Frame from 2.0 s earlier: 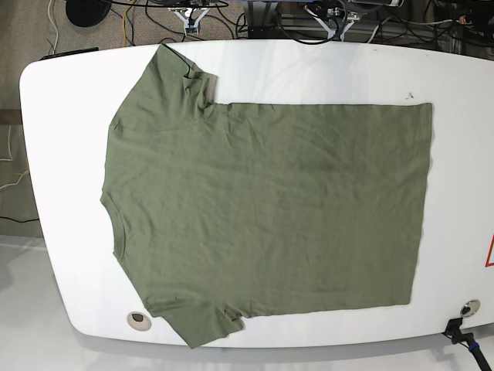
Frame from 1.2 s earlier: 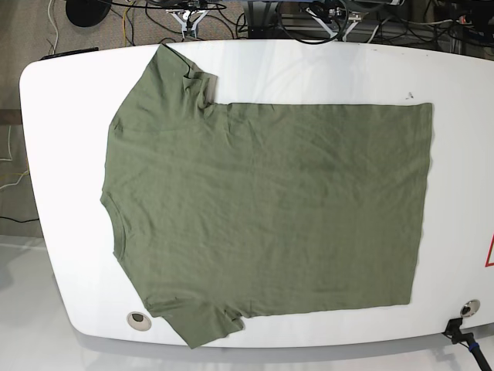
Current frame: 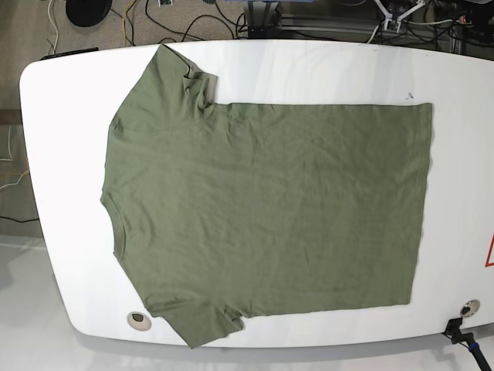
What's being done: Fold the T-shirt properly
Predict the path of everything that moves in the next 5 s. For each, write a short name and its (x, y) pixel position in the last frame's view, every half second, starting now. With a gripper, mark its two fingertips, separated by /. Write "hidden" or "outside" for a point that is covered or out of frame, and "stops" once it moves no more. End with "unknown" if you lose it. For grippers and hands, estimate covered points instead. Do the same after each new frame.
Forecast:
robot's left gripper: (390, 17)/(389, 17) (392, 18)/(391, 17) (380, 41)/(379, 41) (380, 56)/(379, 55) (390, 90)/(384, 88) (393, 100)/(386, 97) (391, 99)/(384, 97) (395, 106)/(384, 103) (396, 110)/(385, 107) stops
robot's right gripper: outside outside (116, 19)/(115, 19) (116, 53)/(116, 53) (129, 69)/(129, 69) (126, 101)/(124, 101) (125, 101)/(116, 101) (121, 95)/(107, 93) (121, 100)/(108, 96) (129, 103)/(117, 99) (143, 104)/(131, 101)

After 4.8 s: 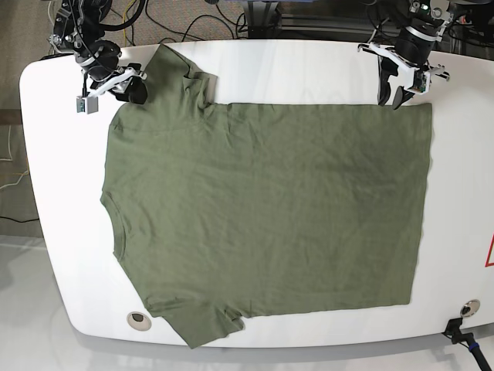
robot's left gripper: (395, 110)/(384, 107) (395, 114)/(384, 111) (402, 127)/(391, 124) (454, 142)/(442, 143) outside/(491, 128) (484, 98)/(479, 104) (443, 103)/(438, 108) (435, 107)/(430, 111) (435, 107)/(430, 111) (433, 110)/(431, 112) (440, 113)/(440, 114)
robot's right gripper: (142, 103)/(130, 100) (143, 103)/(133, 101) (137, 103)/(136, 103) (136, 100)/(136, 100) (135, 99)/(135, 99) (136, 93)/(135, 93) (136, 92)/(135, 92) (136, 93)/(135, 92) (136, 93)/(135, 93) (136, 92)/(136, 92) (141, 87)/(141, 87)

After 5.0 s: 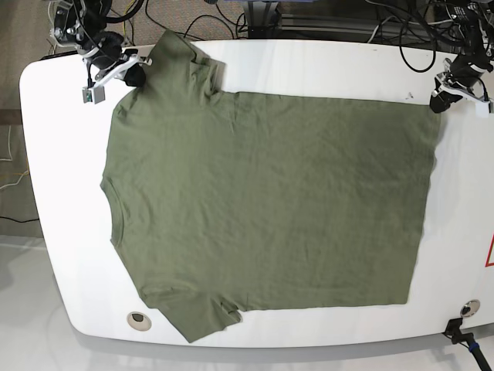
olive green T-shirt: (258, 196) (255, 187) (252, 177) (252, 189) (254, 207) (252, 209) stops
robot's left gripper: (440, 113)/(440, 114) (445, 109)/(445, 109) (448, 107)/(448, 107) (458, 130)/(458, 130) (459, 175)/(458, 175) (442, 191)/(442, 191) (439, 186)/(438, 186) (442, 185)/(436, 187) (446, 182)/(433, 187) (454, 164)/(442, 170) (448, 161)/(437, 167)
robot's right gripper: (141, 87)/(141, 87) (132, 80)/(131, 80) (106, 78)/(106, 78) (100, 109)/(100, 109) (110, 158)/(109, 158) (110, 180)/(110, 180) (109, 182)/(109, 182) (111, 180)/(106, 178) (107, 189)/(92, 185) (91, 177)/(76, 172) (89, 151)/(81, 148)

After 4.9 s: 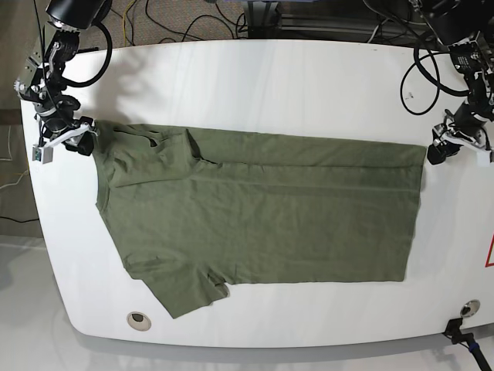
olive green T-shirt: (251, 210) (251, 210) (251, 210) (251, 210) (251, 210) (257, 203) (267, 193) (269, 190) (270, 189) (275, 186) (275, 186)
robot's left gripper: (448, 160)/(437, 166) (442, 171)/(436, 174) (440, 161)/(431, 167) (436, 166)/(425, 173) (431, 167)/(422, 173) (416, 155)/(415, 155) (435, 132)/(434, 132) (429, 122)/(427, 122) (439, 119)/(438, 119) stops
robot's right gripper: (88, 155)/(78, 151) (88, 150)/(88, 150) (88, 149)/(87, 149) (89, 148)/(88, 148) (90, 147)/(89, 146) (91, 142)/(91, 142) (91, 119)/(91, 119) (104, 126)/(104, 126) (103, 125)/(103, 125) (114, 127)/(105, 124) (117, 136)/(103, 128)

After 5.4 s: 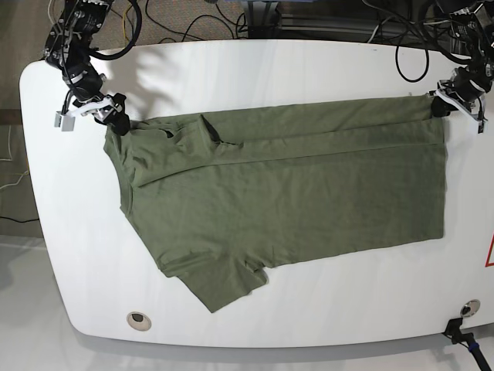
olive green T-shirt: (275, 186) (276, 188) (272, 187) (266, 182) (258, 164) (254, 152) (258, 147) (259, 143) (255, 140) (266, 141) (267, 140)
robot's left gripper: (440, 119)/(439, 119) (439, 119)/(438, 119) (439, 119)/(438, 119) (431, 123)/(430, 123) (430, 114)/(429, 114) (430, 89)/(429, 89) (430, 79)/(429, 79) (431, 79)/(430, 79) (434, 81)/(426, 81) (448, 85)/(420, 81) (461, 96)/(430, 89)
robot's right gripper: (123, 138)/(110, 130) (125, 156)/(114, 146) (116, 149)/(115, 148) (110, 123)/(109, 123) (100, 88)/(99, 88) (101, 68)/(100, 68) (109, 74)/(108, 73) (104, 73)/(103, 72) (95, 72)/(94, 72) (96, 76)/(78, 69) (94, 80)/(74, 74)

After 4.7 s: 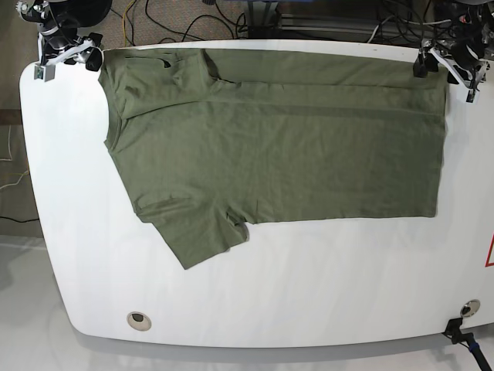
robot's left gripper: (448, 83)/(419, 78) (467, 107)/(435, 100) (469, 166)/(436, 162) (457, 198)/(426, 199) (447, 208)/(419, 210) (442, 203)/(415, 206) (448, 215)/(421, 218) (450, 207)/(424, 215) (430, 213)/(404, 219) (416, 211)/(415, 211) (432, 217)/(431, 217)
robot's right gripper: (95, 72)/(76, 66) (94, 92)/(73, 87) (121, 150)/(99, 148) (141, 215)/(118, 215) (149, 224)/(128, 224) (161, 217)/(141, 216) (158, 214)/(158, 214) (158, 214)/(158, 214) (158, 214)/(158, 214) (158, 211)/(157, 211) (145, 220)/(144, 220)

